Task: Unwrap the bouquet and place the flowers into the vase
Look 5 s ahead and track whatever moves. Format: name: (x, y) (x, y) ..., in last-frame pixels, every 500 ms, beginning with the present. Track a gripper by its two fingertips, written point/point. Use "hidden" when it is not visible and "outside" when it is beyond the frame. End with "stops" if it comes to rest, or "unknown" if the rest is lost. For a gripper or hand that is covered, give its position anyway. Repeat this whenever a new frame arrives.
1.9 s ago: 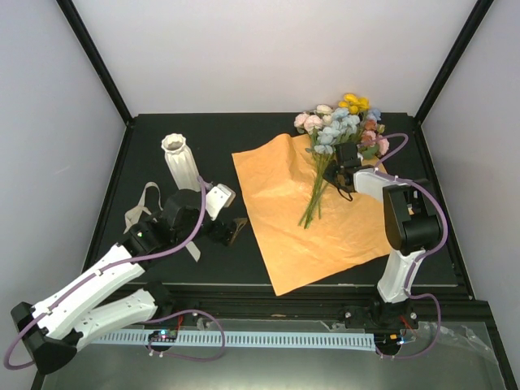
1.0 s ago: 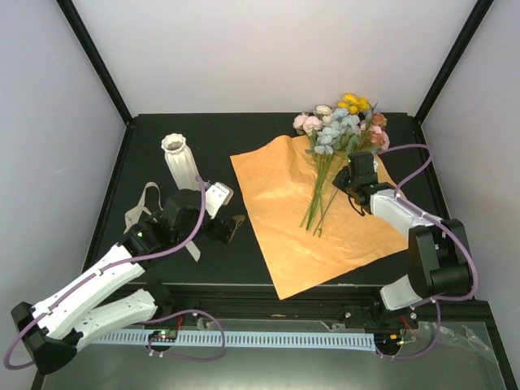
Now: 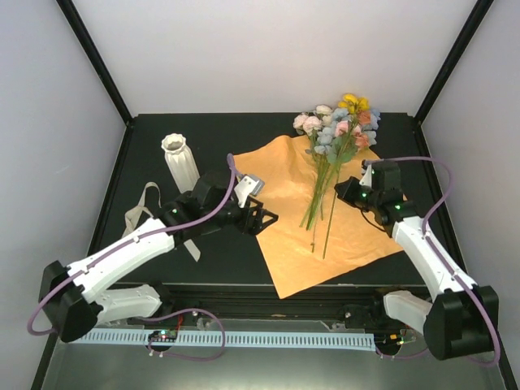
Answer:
orange rose stem: (344, 163) (341, 149) (340, 147) (336, 146) (333, 145) (324, 145) (304, 145) (260, 140) (203, 99) (150, 63) (119, 53)
large pink peony stem: (343, 171) (342, 162) (341, 160) (339, 162) (337, 163) (340, 161) (344, 160) (345, 173) (347, 179) stops
robot's left gripper: (262, 206)/(277, 218) (295, 203)/(305, 212) (311, 198)/(319, 206) (315, 194)/(323, 202) (320, 185)/(327, 195) (325, 180)/(326, 182) (306, 186)/(306, 186) (266, 185)/(266, 185) (228, 156)/(228, 156) (166, 105)/(166, 105) (149, 98)/(149, 98)
robot's right gripper: (336, 186)/(336, 186) (338, 179)/(338, 179) (332, 180)/(333, 180) (331, 181)/(331, 181) (330, 182)/(330, 182) (330, 183)/(330, 183) (338, 180)/(338, 180) (330, 181)/(335, 184) (324, 172)/(346, 184) (322, 186)/(343, 193) (321, 193)/(342, 202)

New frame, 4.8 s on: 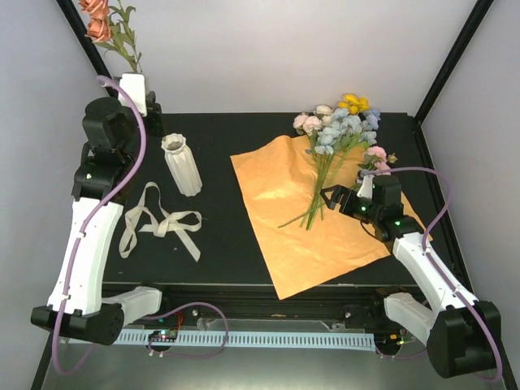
orange rose stem: (120, 47) (116, 65) (143, 119) (149, 115) stops
large pink peony stem: (348, 180) (348, 180) (348, 180) (348, 180) (348, 180) (348, 180) (349, 179) (355, 167) (348, 156) (305, 151) (258, 157)
robot's left gripper: (151, 94)/(151, 94) (152, 113)/(152, 113) (157, 138)/(163, 136) (150, 149)/(168, 142) (176, 159)/(203, 161) (218, 191)/(236, 204) (222, 193)/(238, 207) (220, 192)/(238, 206) (220, 192)/(237, 202) (231, 185)/(241, 192) (249, 188)/(252, 195)
robot's right gripper: (321, 192)/(342, 200) (323, 200)/(340, 212) (323, 196)/(340, 208) (335, 195)/(353, 210) (336, 197)/(344, 206) (336, 192)/(342, 200) (336, 190)/(340, 196) (343, 184)/(343, 186) (343, 174)/(344, 175) (298, 180)/(299, 180) (260, 196)/(260, 195)

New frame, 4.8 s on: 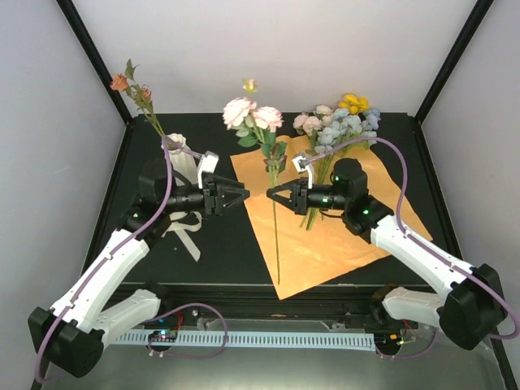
orange rose stem: (149, 115) (149, 115) (149, 115) (149, 115) (149, 115) (149, 115) (149, 115) (150, 114) (156, 112) (167, 113) (171, 113)
large pink peony stem: (261, 156) (251, 160) (244, 163) (230, 151) (191, 126) (135, 84) (115, 60) (135, 89) (138, 107) (134, 119) (132, 124)
robot's left gripper: (244, 187)/(249, 194) (253, 187)/(255, 191) (255, 186)/(256, 187) (254, 186)/(254, 186) (217, 149)/(218, 149) (155, 89)/(155, 89) (139, 76)/(139, 76) (154, 109)/(154, 109) (159, 126)/(160, 126) (151, 132)/(166, 130) (142, 115)/(175, 114)
robot's right gripper: (268, 193)/(269, 192) (255, 201)/(255, 200) (252, 204)/(252, 204) (255, 208)/(262, 196) (278, 201)/(296, 184) (288, 203)/(309, 187) (292, 206)/(314, 189) (292, 206)/(314, 190) (294, 206)/(318, 192) (295, 204)/(319, 191) (296, 197)/(323, 187)

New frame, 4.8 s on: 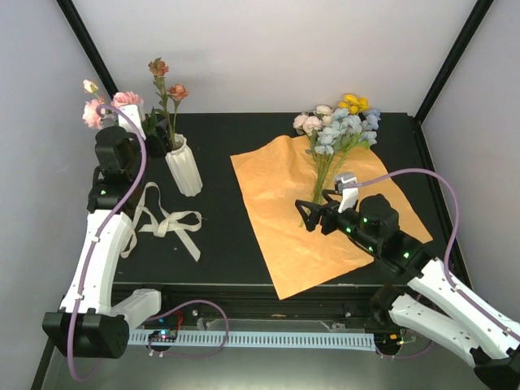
robot's left gripper: (141, 124)/(166, 121) (174, 127)/(202, 132) (219, 163)/(240, 176) (219, 185)/(239, 199) (219, 190)/(238, 204) (218, 189)/(237, 204) (218, 190)/(237, 204) (218, 189)/(237, 204) (218, 190)/(237, 205) (215, 189)/(235, 204) (209, 186)/(231, 198)
robot's right gripper: (296, 202)/(322, 192) (294, 192)/(323, 185) (303, 187)/(325, 188) (318, 195)/(326, 196) (318, 181)/(324, 183) (318, 179)/(323, 180) (320, 180)/(321, 180) (321, 178)/(324, 179) (320, 172)/(326, 174) stops

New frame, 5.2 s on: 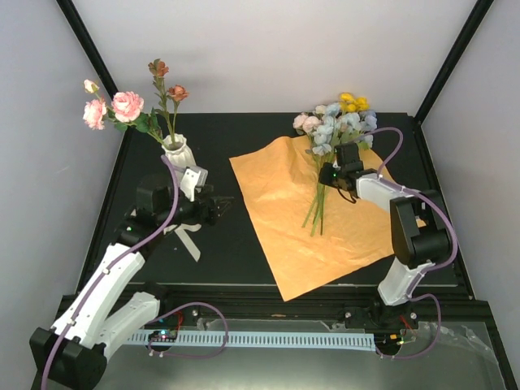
pale blue flower stem: (327, 153) (323, 153) (330, 142) (327, 148) (326, 144) (329, 126) (335, 115) (343, 105) (352, 96) (357, 97) (345, 106)
lavender-blue flower with long light green stem: (345, 156) (340, 157) (337, 159) (329, 169) (322, 178) (328, 159) (328, 151) (327, 149) (329, 150) (334, 150) (341, 164)
robot's left gripper: (213, 188)/(233, 200) (223, 194)/(238, 205) (228, 197)/(240, 206) (235, 198)/(246, 206) (254, 205)/(264, 211) (263, 215)/(272, 219) (271, 217)/(274, 218) (276, 213)/(276, 213) (280, 212)/(280, 212) (280, 216)/(281, 216) (291, 216)/(291, 217)
robot's right gripper: (324, 174)/(325, 174) (320, 171)/(321, 172) (320, 162)/(322, 164) (318, 163)/(319, 165) (318, 161)/(319, 163) (322, 148)/(323, 149) (323, 143)/(324, 144) (332, 128)/(334, 129) (354, 123)/(355, 124) (365, 124)/(368, 125) (345, 124)/(347, 126)

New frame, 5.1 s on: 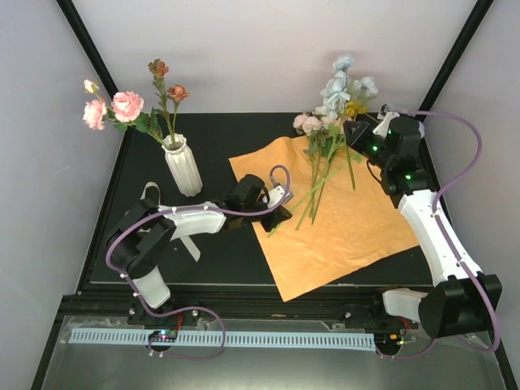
pale blue flower stem: (340, 110) (335, 140) (327, 175) (327, 167) (328, 164) (333, 163) (330, 164) (329, 163) (329, 163) (330, 163) (336, 159)
lavender-blue flower with long light green stem: (343, 169) (345, 169) (343, 165) (344, 148) (343, 142) (340, 142) (340, 135) (340, 135) (340, 136) (340, 138) (344, 130)
robot's left gripper: (290, 215)/(290, 215) (284, 212)/(285, 212) (282, 216)/(282, 216) (291, 209)/(291, 209) (294, 206)/(295, 206) (293, 207)/(293, 207) (292, 203)/(292, 203) (291, 203)/(291, 204) (291, 205)/(291, 205) (289, 206)/(290, 207) (284, 212)/(284, 212)
robot's right gripper: (346, 123)/(348, 125) (370, 89)/(372, 90) (362, 112)/(371, 116) (344, 177)/(350, 187) (324, 165)/(327, 179) (318, 156)/(321, 169) (339, 140)/(350, 143) (348, 131)/(362, 124) (345, 124)/(356, 115) (353, 114)/(355, 113) (366, 108)/(366, 108)

